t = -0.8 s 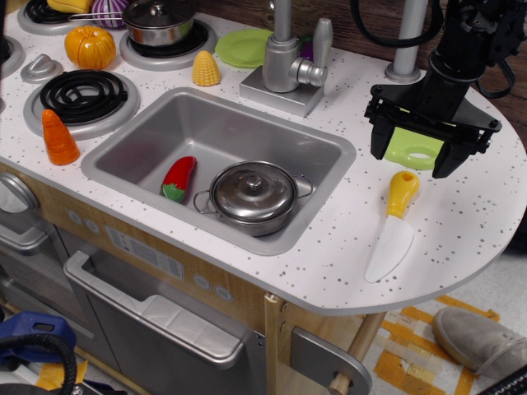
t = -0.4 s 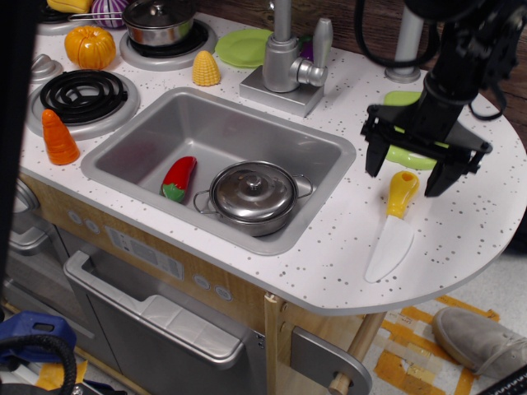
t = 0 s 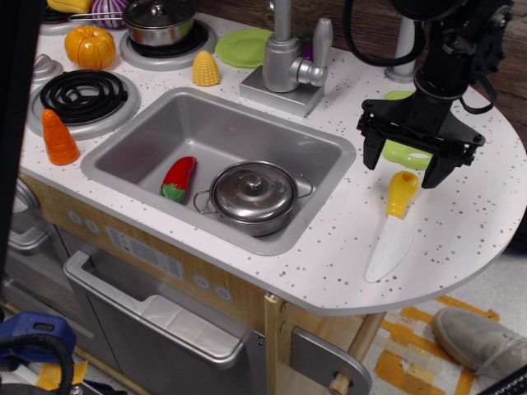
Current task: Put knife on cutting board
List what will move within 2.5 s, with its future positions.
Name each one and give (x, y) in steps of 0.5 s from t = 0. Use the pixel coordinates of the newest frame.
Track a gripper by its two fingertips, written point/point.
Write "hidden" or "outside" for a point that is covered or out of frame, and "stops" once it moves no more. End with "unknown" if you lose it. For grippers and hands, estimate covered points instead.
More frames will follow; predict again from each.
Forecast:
toy knife with yellow handle: (394, 228) (395, 228) (398, 228) (398, 205) (409, 147) (399, 137)
black robot gripper: (369, 168)/(427, 187) (371, 182)/(425, 198) (379, 197)/(416, 207) (377, 176)/(413, 186) (395, 118)/(430, 131) (391, 109)/(421, 122)

